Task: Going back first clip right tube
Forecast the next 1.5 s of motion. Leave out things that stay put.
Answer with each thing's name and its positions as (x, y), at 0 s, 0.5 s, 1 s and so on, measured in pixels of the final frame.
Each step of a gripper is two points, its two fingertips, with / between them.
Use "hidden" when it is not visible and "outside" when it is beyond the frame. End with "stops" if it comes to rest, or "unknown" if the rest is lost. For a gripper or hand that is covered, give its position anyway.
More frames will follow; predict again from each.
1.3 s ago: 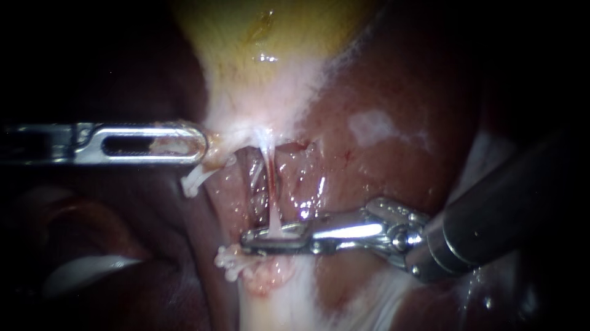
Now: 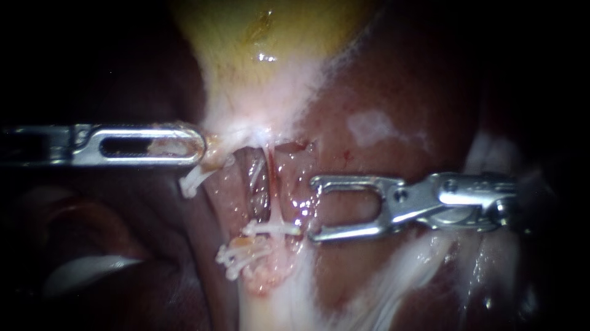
left gripper: (204, 149)/(202, 142) (207, 149)/(205, 141) (223, 154)/(221, 146) (242, 159)/(240, 152)
right gripper: (312, 182)/(311, 235) (345, 171)/(345, 227) (349, 168)/(349, 226) (350, 165)/(351, 223)

